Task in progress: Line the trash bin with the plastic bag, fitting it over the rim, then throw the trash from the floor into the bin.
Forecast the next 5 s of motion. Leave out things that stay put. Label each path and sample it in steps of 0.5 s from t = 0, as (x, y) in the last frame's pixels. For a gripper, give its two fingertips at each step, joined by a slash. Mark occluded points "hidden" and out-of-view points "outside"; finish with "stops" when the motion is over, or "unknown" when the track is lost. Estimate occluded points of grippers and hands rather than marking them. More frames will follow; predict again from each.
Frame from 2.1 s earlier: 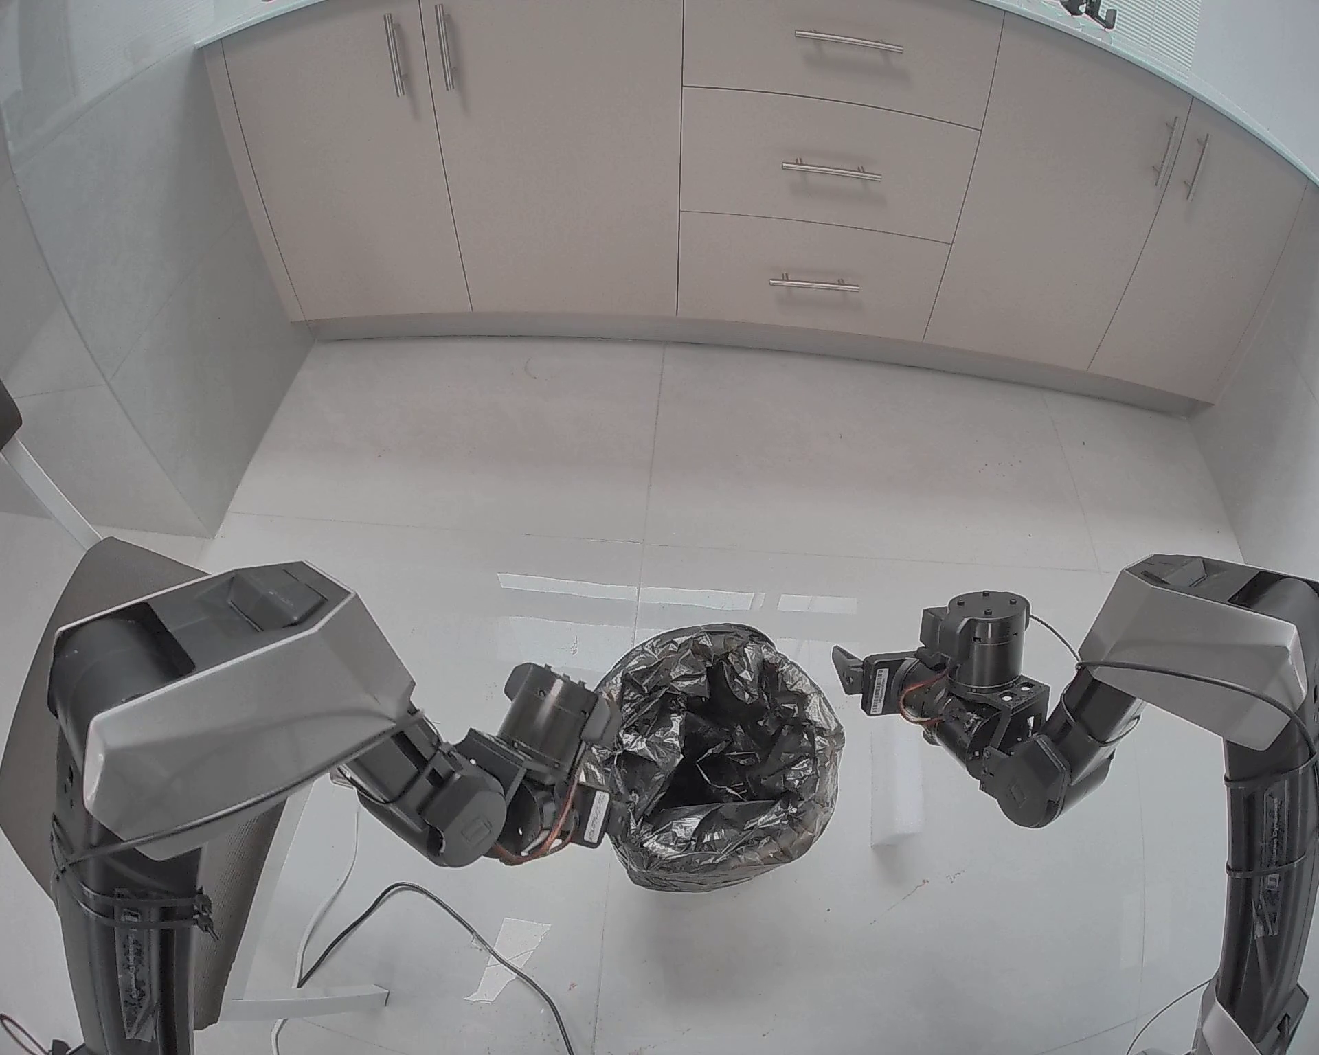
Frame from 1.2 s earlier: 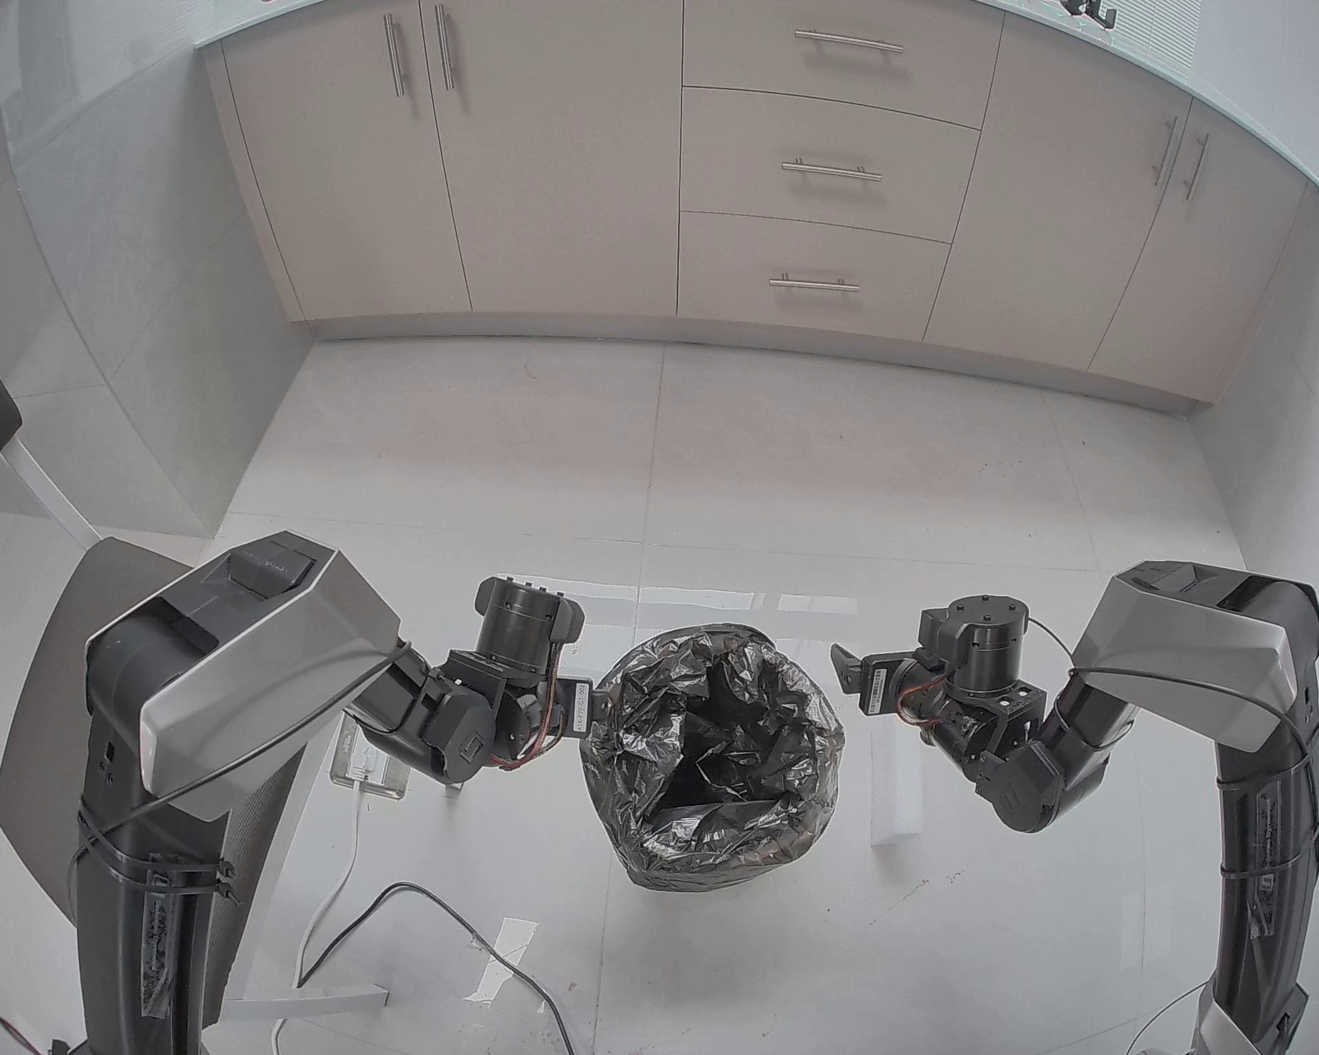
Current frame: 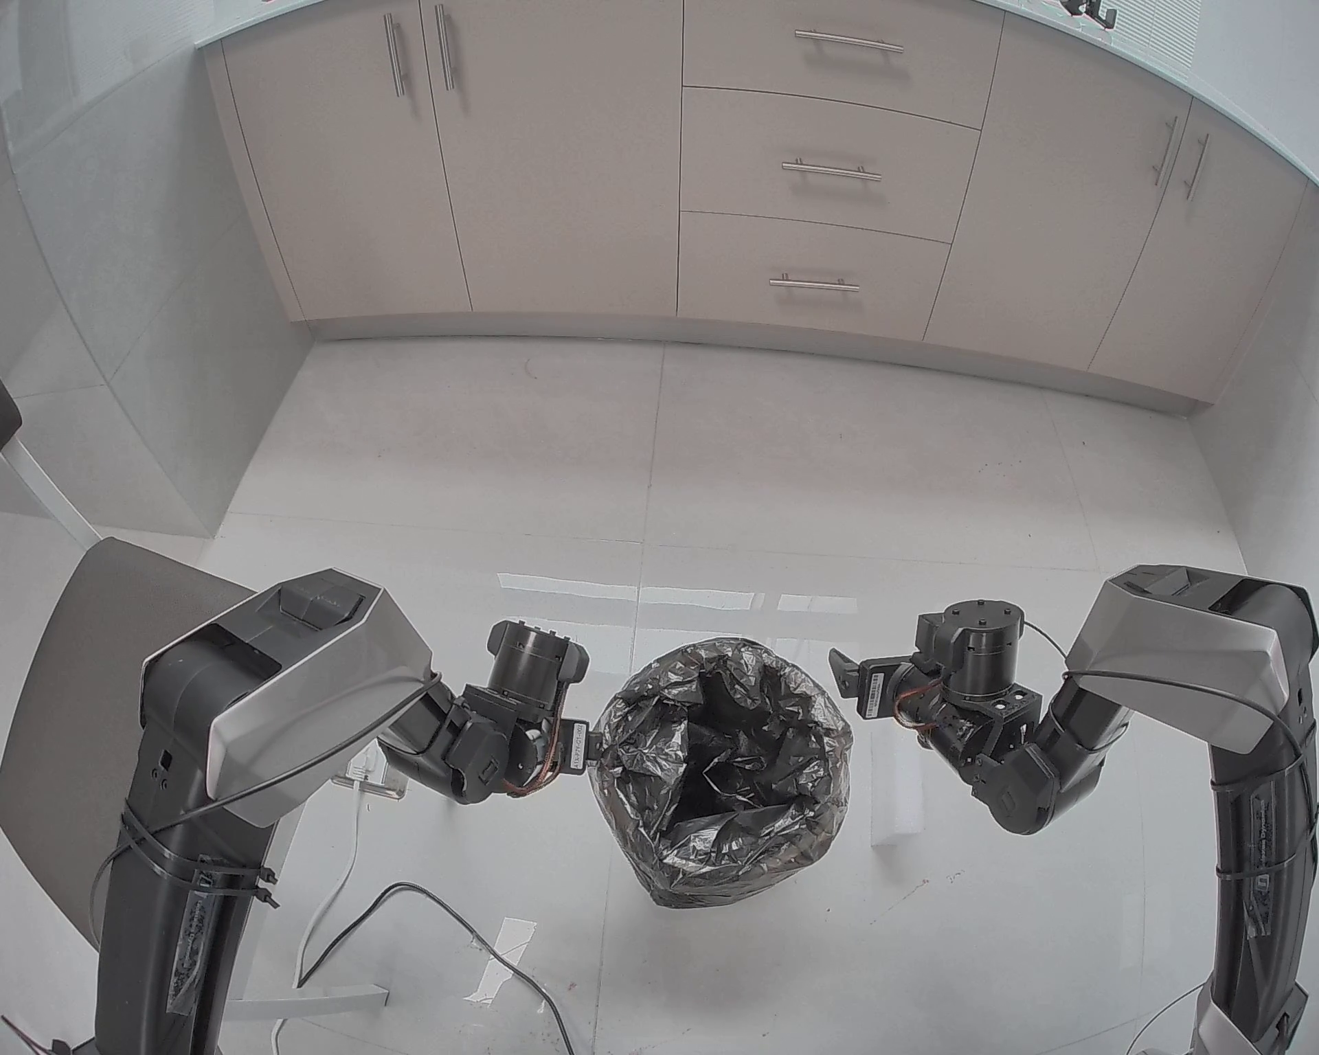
robot's left gripper: (498, 733)/(588, 744) (491, 723)/(585, 731) (535, 670)/(638, 664) (630, 653)/(733, 641) (648, 684)/(745, 673) (648, 717)/(743, 710) (646, 724)/(740, 717) (647, 737)/(739, 732) (671, 712)/(767, 693) (664, 744)/(759, 738) (634, 775)/(726, 771)

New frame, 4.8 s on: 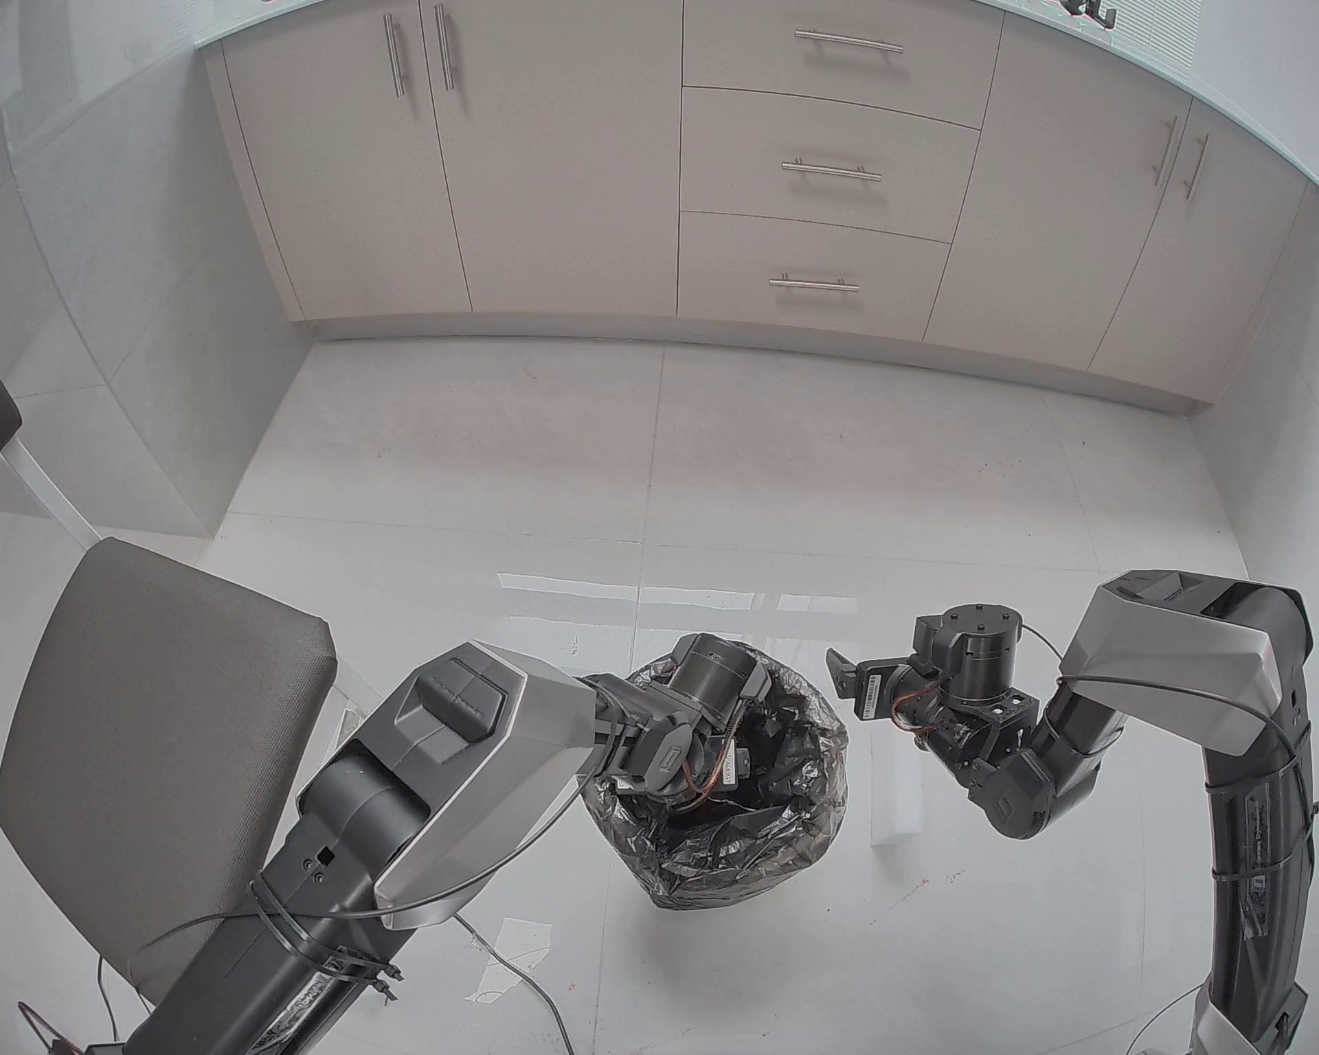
robot's left gripper: (634, 775)/(726, 772) (656, 758)/(751, 749) (634, 772)/(726, 765) (628, 800)/(718, 797) (647, 784)/(741, 775) (648, 750)/(763, 751) (446, 617)/(623, 633) (0, 542)/(95, 523) outside outside/(55, 850) (41, 876)/(116, 904)
robot's right gripper: (837, 653)/(924, 646) (837, 655)/(924, 648) (835, 654)/(922, 648) (835, 654)/(922, 647) (835, 654)/(922, 647) (841, 646)/(927, 640) (844, 636)/(931, 631) (851, 627)/(939, 623) (856, 624)/(943, 619) stops

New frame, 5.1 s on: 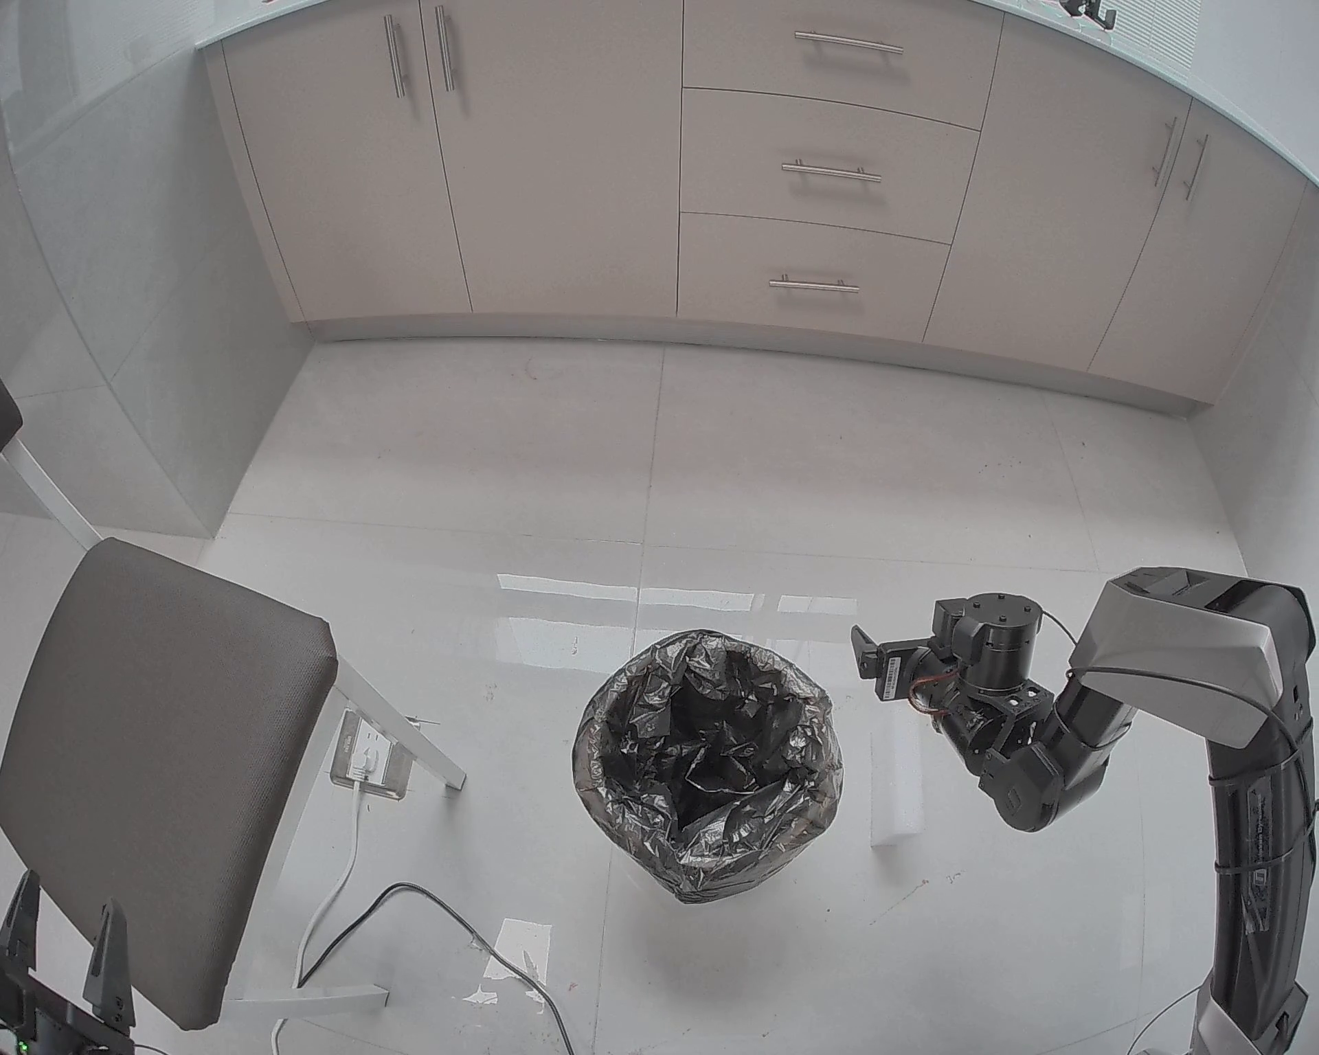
white foam block: (897, 775) (897, 775) (897, 775) (897, 775) (898, 775) (901, 775) (910, 739) (921, 680) (928, 620) (886, 581) (797, 645)
robot's left gripper: (38, 878)/(116, 905) (58, 894)/(144, 932) (60, 896)/(137, 926) (61, 897)/(136, 925) (61, 897)/(136, 925) (61, 897)/(136, 925) (61, 897)/(135, 925) (57, 896)/(130, 921) (34, 891)/(111, 908) (38, 884)/(120, 910) (47, 885)/(134, 921)
robot's right gripper: (862, 631)/(950, 623) (878, 595)/(962, 589) (894, 524)/(973, 523) (890, 702)/(960, 686) (882, 765)/(950, 747) (896, 763)/(921, 756) (905, 763)/(929, 756) (927, 734)/(952, 724) (905, 601)/(934, 587) (862, 543)/(895, 523) (746, 615)/(779, 588)

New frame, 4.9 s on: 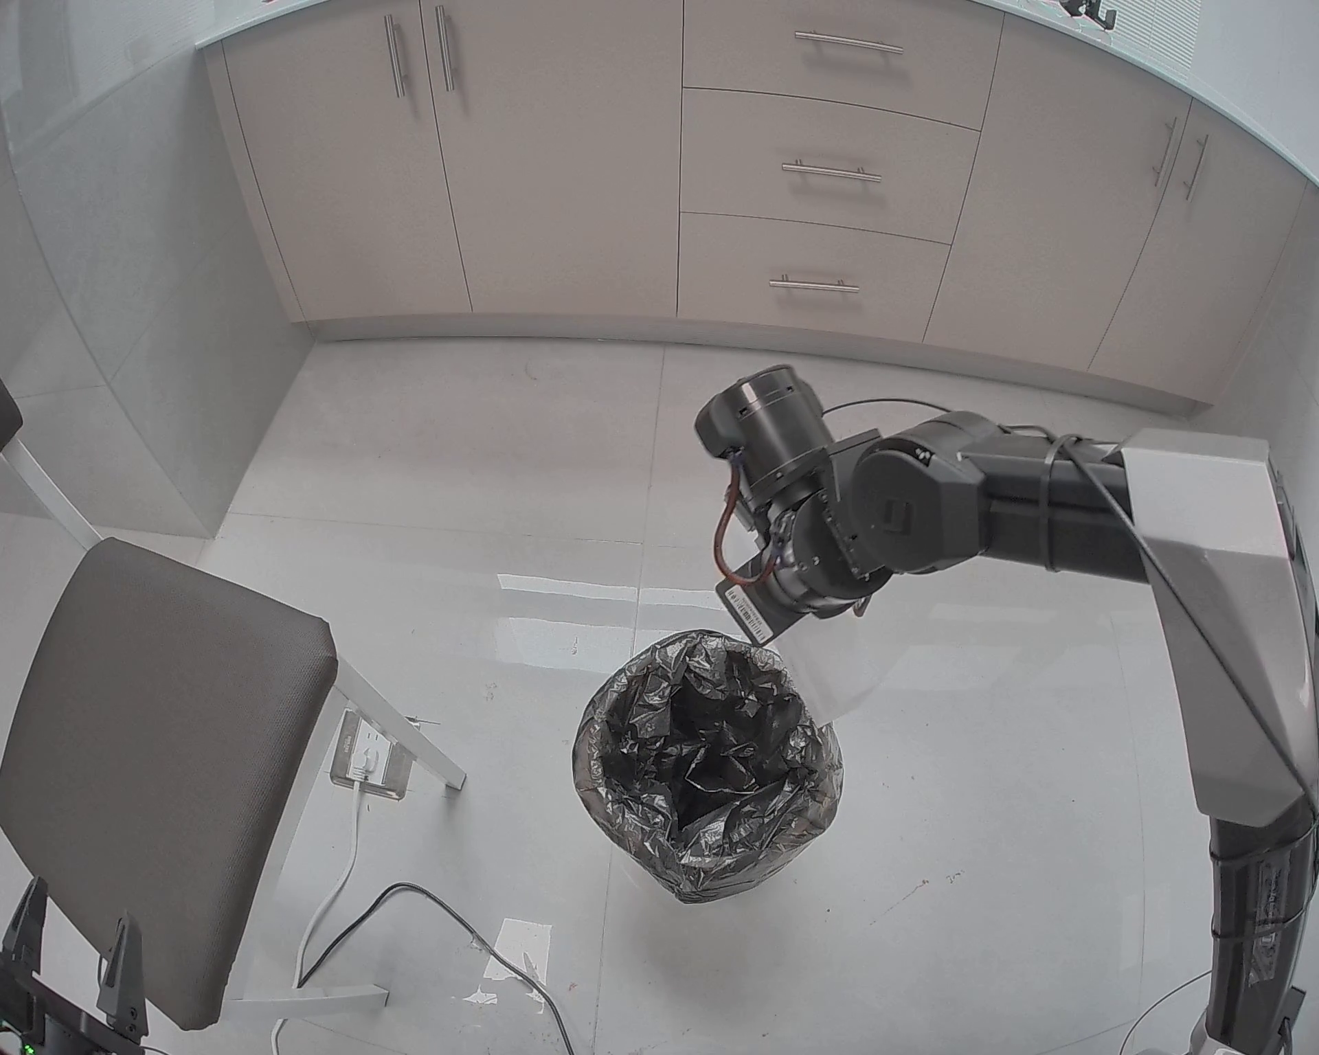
white foam block: (810, 628) (746, 711) (716, 717) (701, 710) (701, 705) (706, 725) (711, 758) (711, 758) (712, 764) (712, 771) (709, 778)
robot's right gripper: (766, 594)/(799, 568) (709, 687)/(740, 661) (690, 691)/(721, 667) (654, 671)/(684, 649) (662, 660)/(691, 637) (654, 674)/(701, 637) (636, 689)/(717, 626) (675, 637)/(679, 634) (707, 670)/(711, 667) (709, 710)/(712, 707) (709, 735)/(712, 732)

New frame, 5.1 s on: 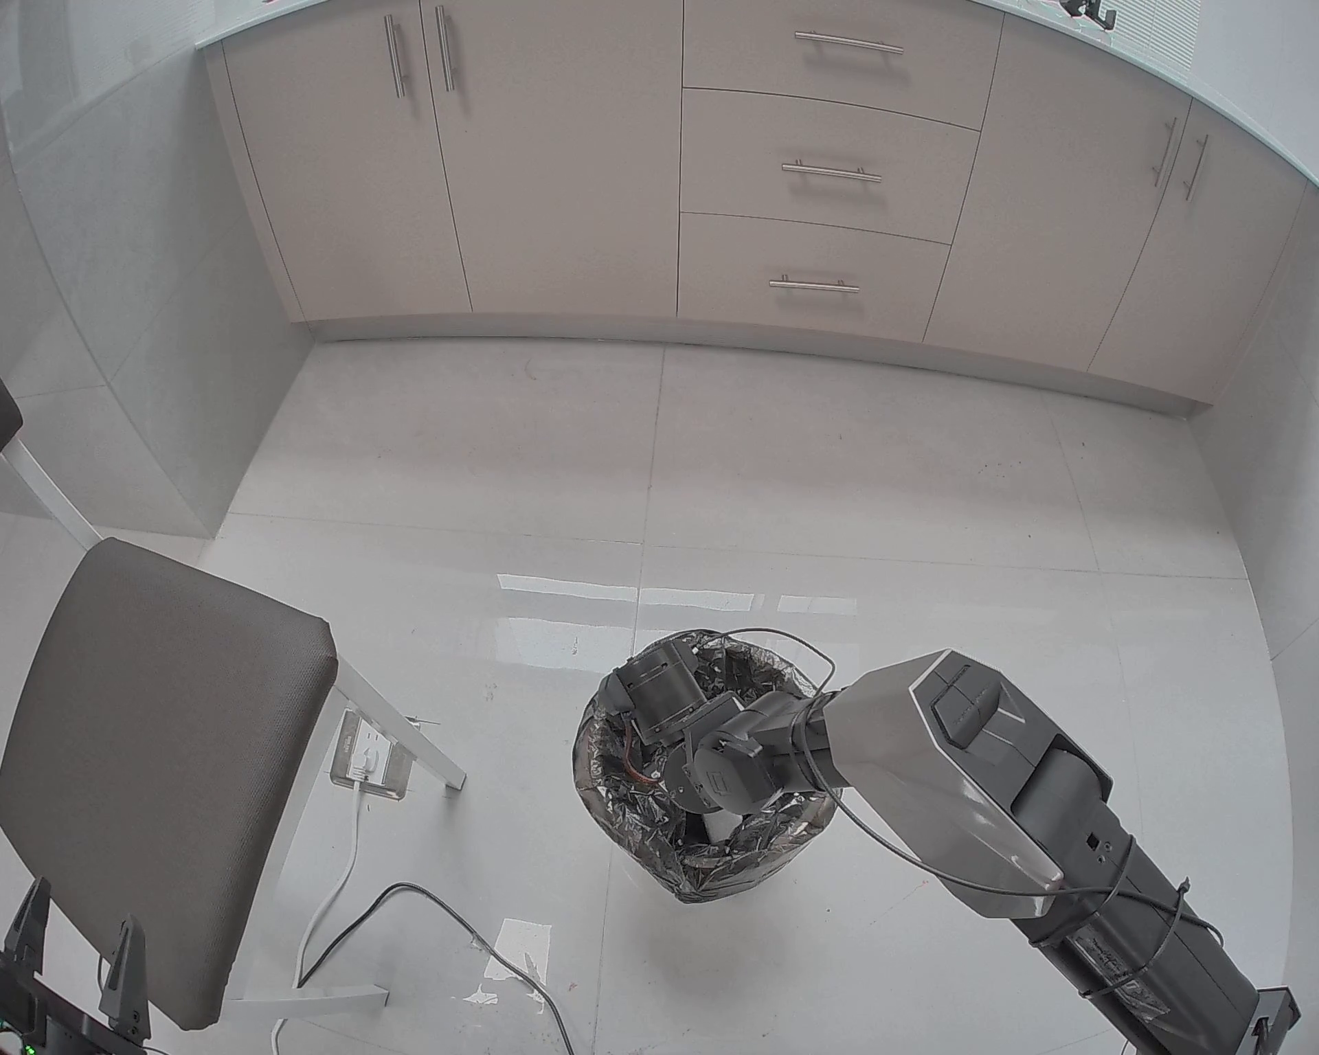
robot's right gripper: (709, 737)/(712, 734) (700, 732)/(703, 729) (713, 743)/(716, 740) (722, 761)/(725, 758) (730, 762)/(733, 759) (746, 701)/(749, 698) (877, 556)/(881, 552) (1234, 468)/(1237, 464) outside outside outside

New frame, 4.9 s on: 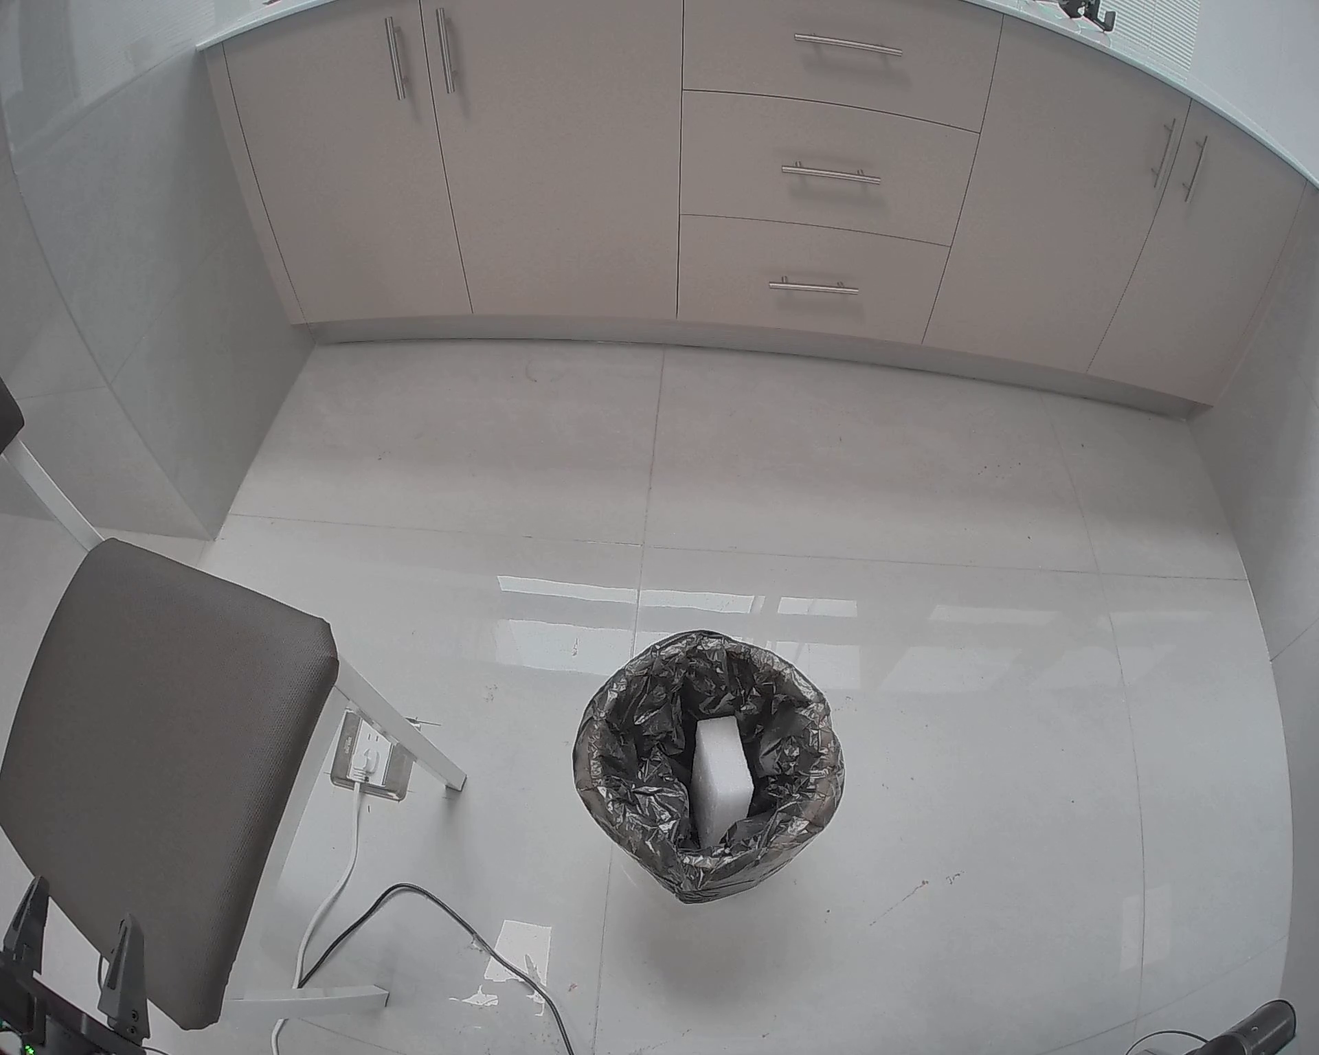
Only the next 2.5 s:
robot's right gripper: outside outside outside outside (1269, 873)/(1272, 871) (1268, 873)/(1271, 871)

